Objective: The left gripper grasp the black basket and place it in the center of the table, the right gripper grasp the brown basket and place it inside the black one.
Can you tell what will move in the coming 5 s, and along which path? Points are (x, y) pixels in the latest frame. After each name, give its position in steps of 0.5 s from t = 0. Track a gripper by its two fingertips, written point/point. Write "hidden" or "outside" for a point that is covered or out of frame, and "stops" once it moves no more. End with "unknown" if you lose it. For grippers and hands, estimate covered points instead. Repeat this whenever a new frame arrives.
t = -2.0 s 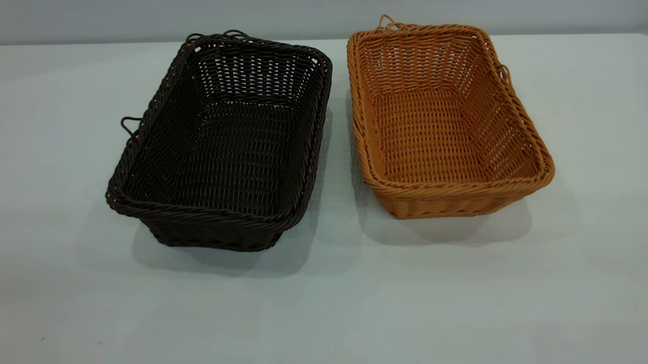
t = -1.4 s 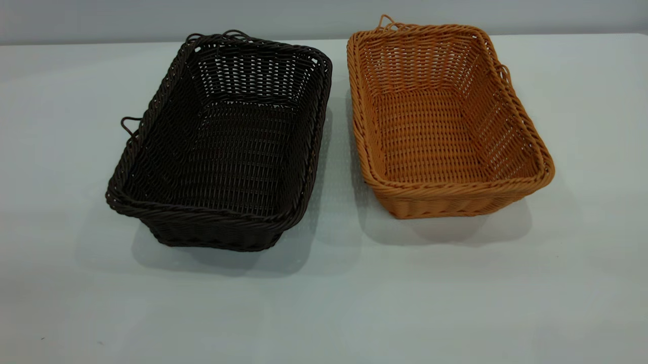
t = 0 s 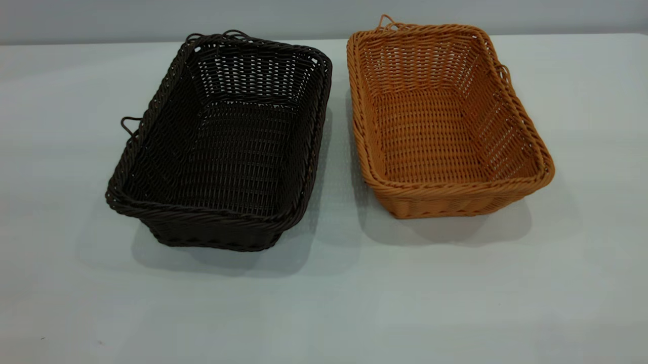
black wicker basket: (223, 143) (223, 143) (223, 143) (223, 143) (223, 143) (223, 143) (215, 152) (223, 151) (246, 162) (270, 174) (276, 176)
brown wicker basket: (443, 121) (443, 121) (443, 121) (443, 121) (444, 122) (444, 122) (430, 73) (420, 7) (438, 3) (458, 2) (411, 10)
robot's left gripper: outside outside outside outside (64, 98)/(106, 99) (146, 144)/(179, 147) (156, 151)/(160, 153) (177, 121)/(180, 124) (265, 122)/(265, 127) (269, 121)/(269, 133) (268, 42)/(270, 79)
robot's right gripper: outside (524, 109)/(575, 150) (374, 168)/(401, 223) (418, 163)/(436, 206) (410, 188)/(427, 227) (418, 188)/(433, 224) (428, 149)/(431, 157) (450, 11)/(454, 20) outside outside outside

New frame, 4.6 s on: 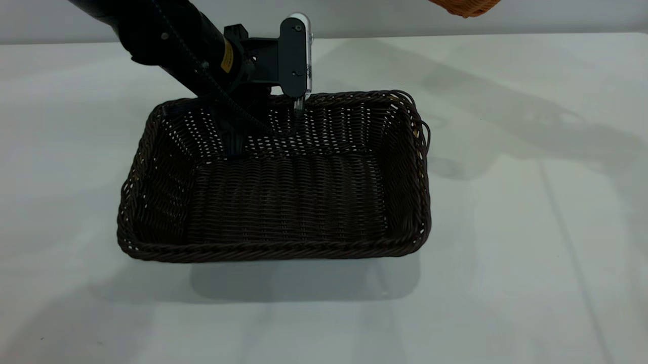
black wicker basket: (276, 177) (276, 176) (276, 175) (276, 175) (276, 175) (279, 171) (290, 162) (303, 162) stops
brown wicker basket: (464, 2) (390, 14) (316, 26) (243, 104) (260, 139) (266, 135) (282, 125) (303, 129) (314, 129) stops
robot's left gripper: (270, 112)/(270, 135) outside/(255, 28) outside outside outside outside outside outside stops
robot's right gripper: outside outside (463, 9)/(469, 16) (390, 134)/(399, 138) (389, 182)/(397, 185) (386, 172)/(394, 175) (397, 139)/(407, 140) (387, 132)/(429, 137) (404, 92)/(446, 95) outside outside

